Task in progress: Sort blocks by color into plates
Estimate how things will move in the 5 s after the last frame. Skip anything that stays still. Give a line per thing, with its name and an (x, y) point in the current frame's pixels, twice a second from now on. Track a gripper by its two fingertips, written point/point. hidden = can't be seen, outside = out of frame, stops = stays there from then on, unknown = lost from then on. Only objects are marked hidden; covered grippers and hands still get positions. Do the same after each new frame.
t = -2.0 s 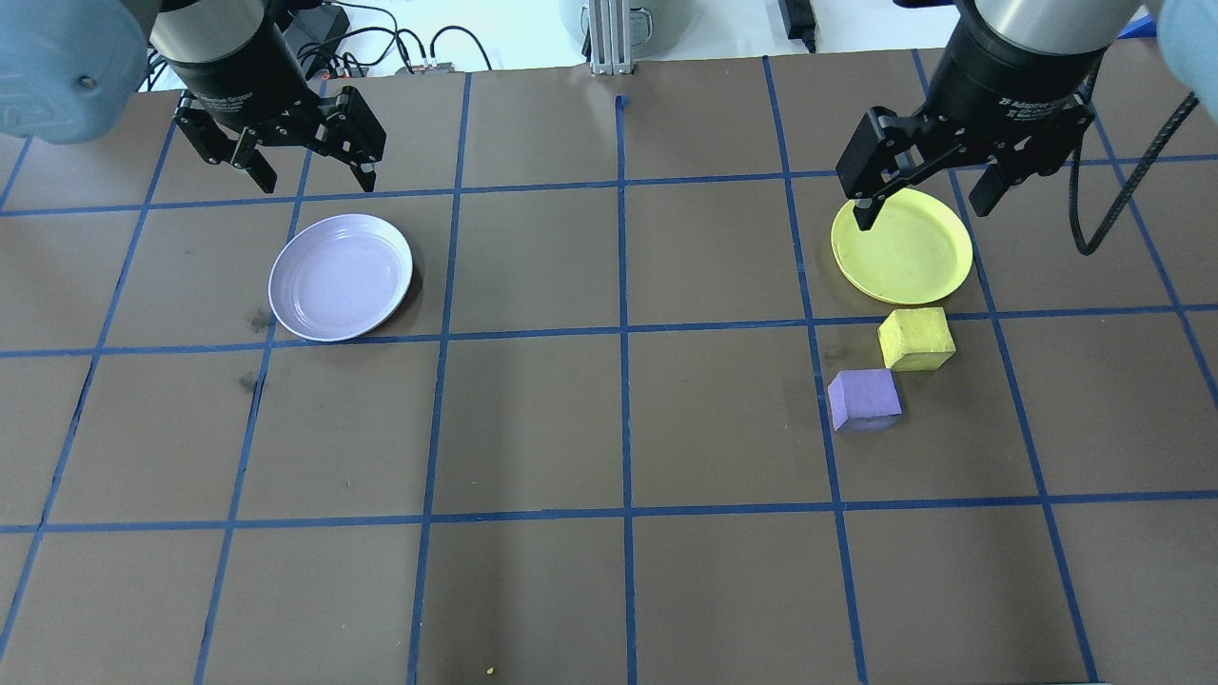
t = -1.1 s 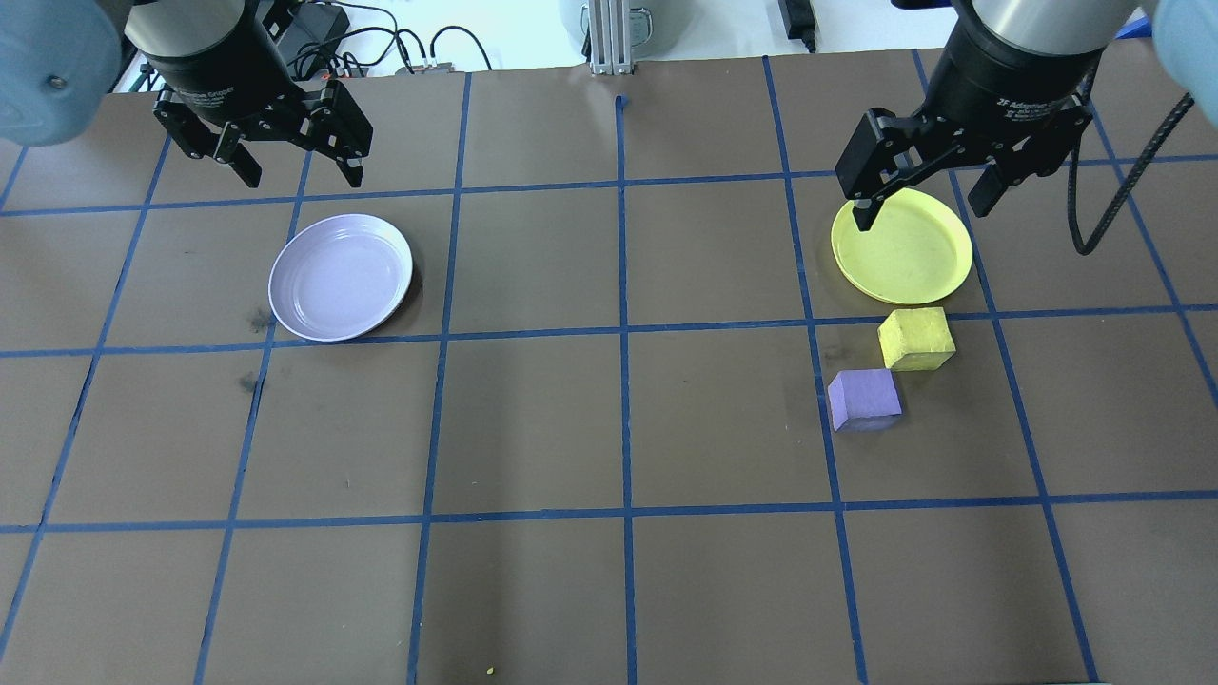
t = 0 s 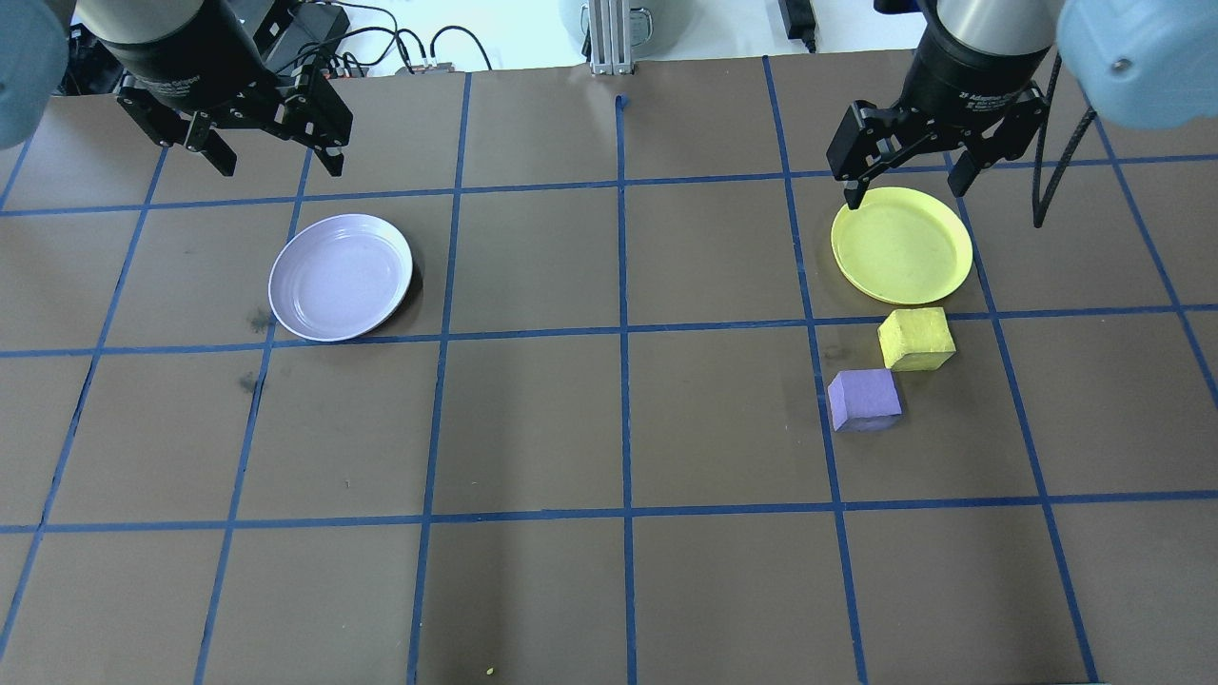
yellow block: (915, 339) (915, 339) (915, 339) (915, 339) (915, 339) (925, 328) (940, 268) (923, 235) (907, 243) (906, 244) hidden
robot's left gripper: (234, 167)/(335, 167) (227, 165)/(328, 165) (224, 167)/(326, 167) (219, 167)/(322, 166) stops
robot's right gripper: (858, 200)/(950, 190) (925, 239)/(1009, 233) (897, 291)/(971, 290) (887, 313)/(953, 312) (901, 343)/(921, 342) (907, 347)/(931, 346) (925, 276)/(951, 274) (902, 240)/(941, 238) (884, 233)/(946, 231) (873, 245)/(936, 245) (849, 352)/(915, 348)

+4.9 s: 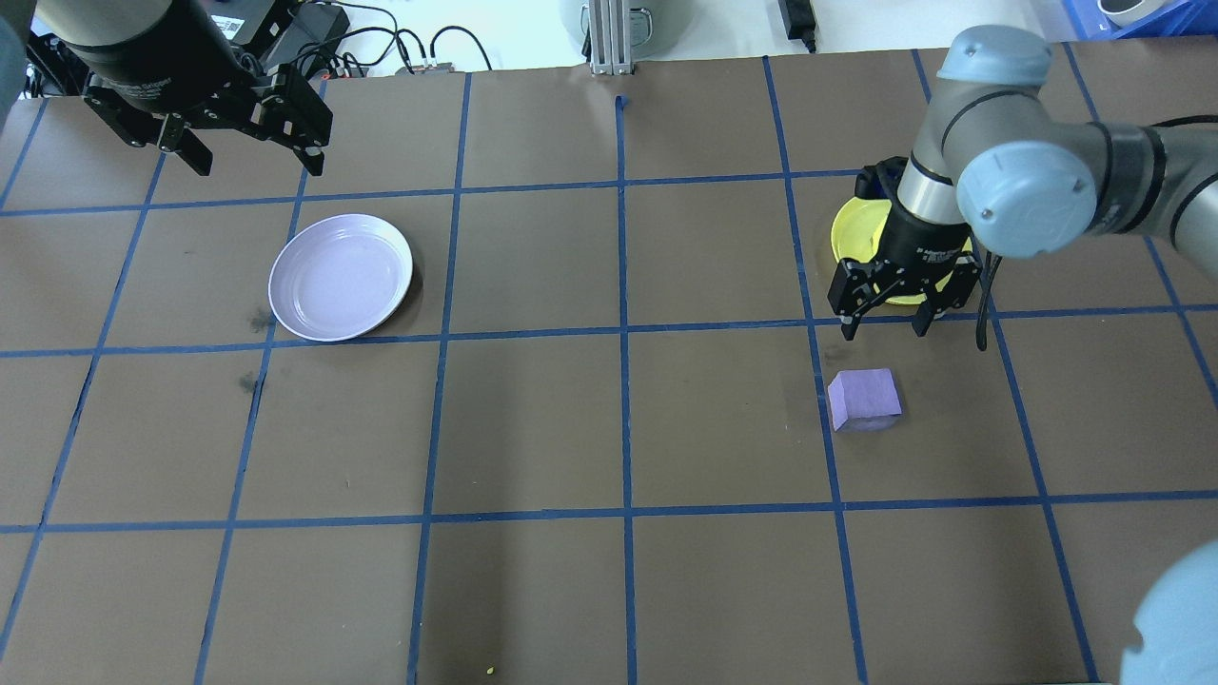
purple block: (864, 400) (864, 400) (861, 402) (863, 405) (788, 373) (694, 343) (582, 348) (533, 369) (517, 382) stops
robot's left gripper: (211, 166)/(316, 166) (219, 174)/(321, 175) (221, 173)/(323, 174) (225, 174)/(326, 174) (229, 176)/(329, 176) (236, 182)/(334, 183) (242, 192)/(340, 193) (256, 232)/(351, 232) (266, 238)/(358, 238) (281, 244)/(371, 245) (283, 243)/(373, 245)
robot's right gripper: (850, 335)/(916, 332) (843, 381)/(900, 375) (839, 401)/(867, 397) (849, 403)/(879, 399) (792, 352)/(825, 352) (676, 334)/(709, 339) (560, 326)/(590, 335) (516, 361)/(548, 370) (498, 359)/(550, 373) (481, 371)/(551, 388) (544, 309)/(619, 326)

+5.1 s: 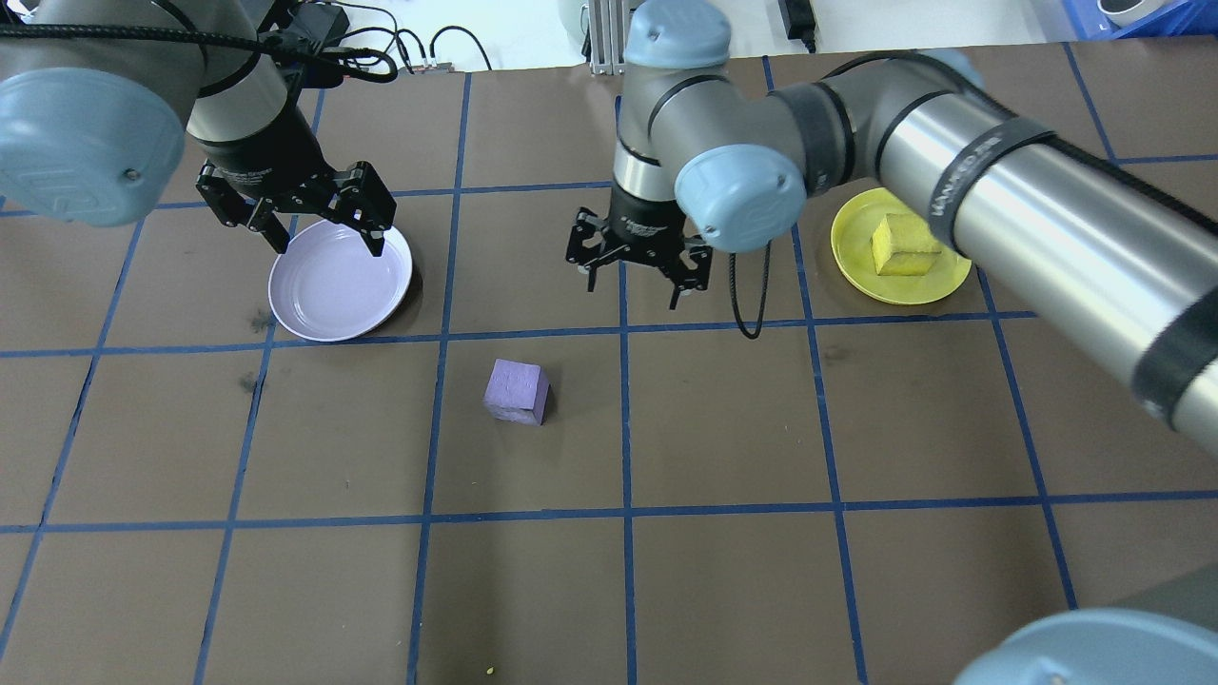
purple block: (516, 392) (516, 392) (516, 392) (516, 392) (516, 392) (516, 392) (516, 392) (513, 393) (472, 349) (395, 274) (338, 252)
robot's left gripper: (288, 246)/(376, 248) (366, 264)/(452, 275) (418, 298)/(497, 312) (455, 336)/(526, 350) (483, 362)/(551, 378) (475, 373)/(541, 391) (498, 394)/(526, 401) (522, 396)/(522, 396) (491, 360)/(491, 360) (376, 256)/(376, 256) (322, 241)/(327, 242)
robot's right gripper: (592, 285)/(668, 302) (752, 232)/(844, 252) (803, 203)/(907, 225) (816, 202)/(925, 218) (820, 210)/(930, 221) stops

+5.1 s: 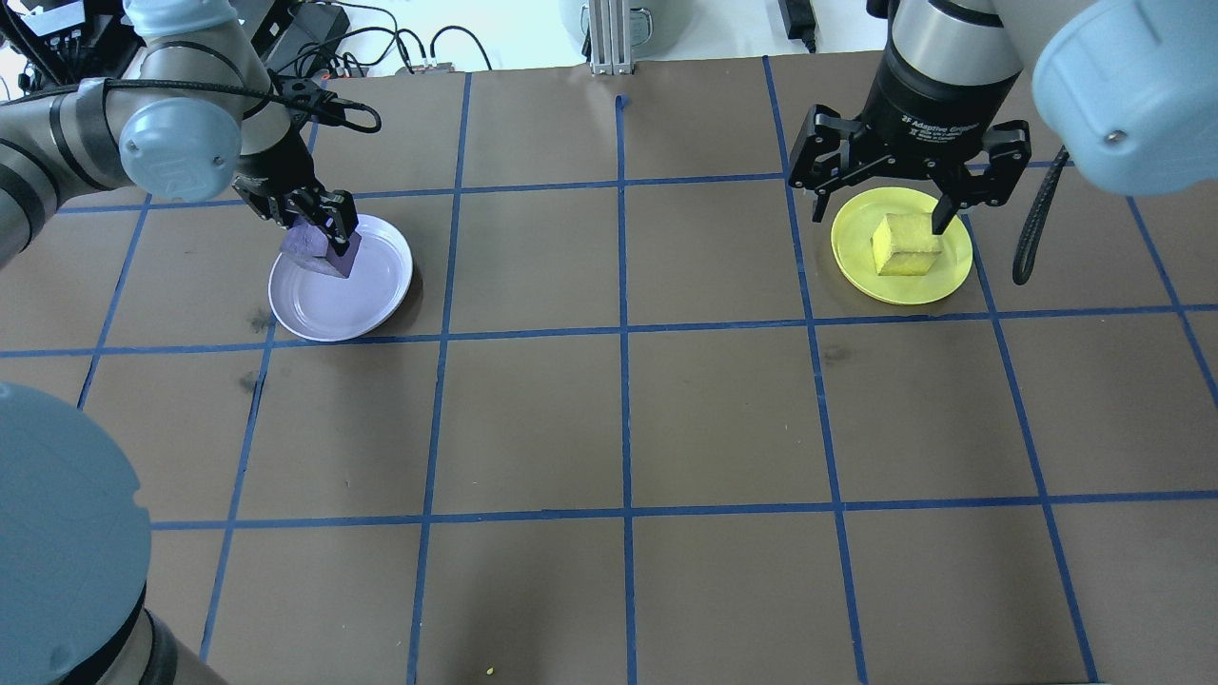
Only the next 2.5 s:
purple block: (322, 245) (331, 261) (343, 259) stops
robot's left gripper: (317, 244)/(334, 248) (301, 248)/(358, 264) (278, 231)/(340, 245) (262, 208)/(339, 215) (278, 208)/(368, 208) (271, 204)/(364, 205)

